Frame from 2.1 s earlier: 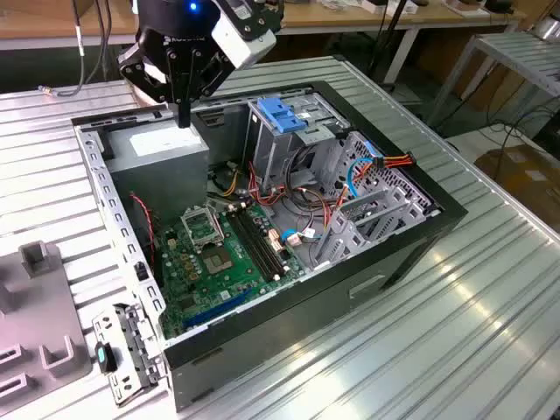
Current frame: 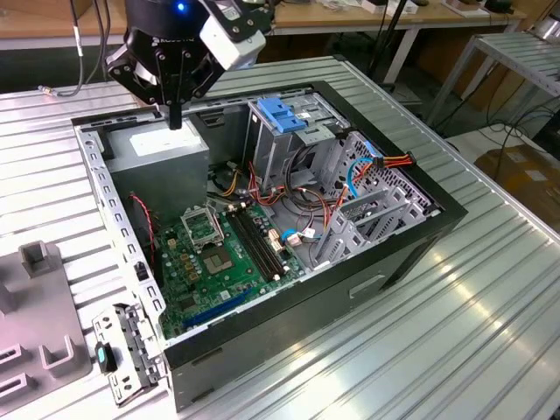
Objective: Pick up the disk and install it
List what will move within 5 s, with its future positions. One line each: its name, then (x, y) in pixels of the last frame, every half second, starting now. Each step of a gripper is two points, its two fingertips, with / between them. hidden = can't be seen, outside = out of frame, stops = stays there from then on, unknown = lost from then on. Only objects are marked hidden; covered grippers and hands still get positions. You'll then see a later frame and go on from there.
gripper: (178, 128)/(177, 128) (176, 128)/(175, 128) (174, 128)/(173, 129) (172, 129)/(171, 129) (170, 129)/(169, 130) (167, 130)/(167, 130) (165, 131)/(165, 131) (163, 131)/(163, 131) (161, 132)/(161, 132) (159, 132)/(158, 132) (157, 133)/(156, 133)

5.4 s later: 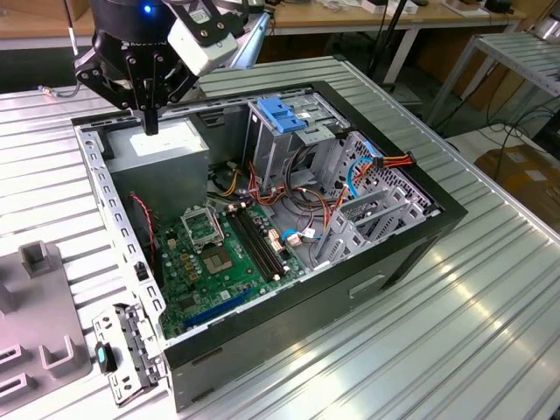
gripper: (155, 133)/(155, 133) (153, 134)/(153, 134) (151, 134)/(151, 134) (149, 135)/(148, 135) (147, 135)/(146, 135) (144, 136)/(144, 136) (141, 137)/(141, 137) (139, 137)/(138, 137) (136, 138)/(136, 138) (134, 139)/(133, 139) (129, 140)/(129, 140)

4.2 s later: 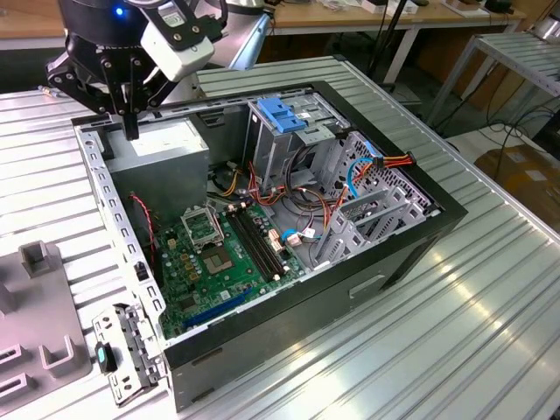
gripper: (135, 138)/(135, 138) (132, 139)/(131, 139) (128, 140)/(127, 140) (120, 142)/(119, 142) (115, 143)/(114, 144) (111, 145)/(110, 145) (107, 146)/(106, 146) (101, 147)/(101, 147) (97, 148)/(96, 148) (92, 149)/(91, 150) (87, 151)/(86, 151)

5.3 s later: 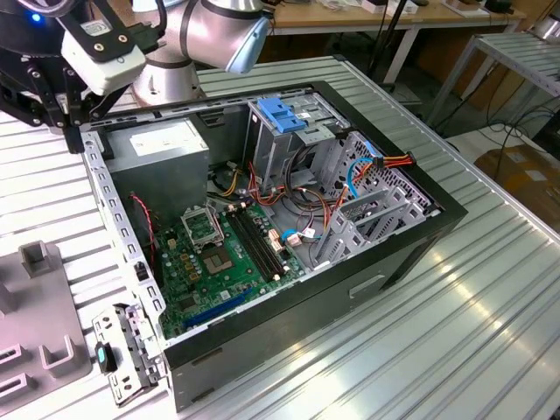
gripper: (81, 152)/(80, 152) (64, 154)/(63, 154) (29, 159)/(28, 159) outside outside outside outside outside outside outside outside

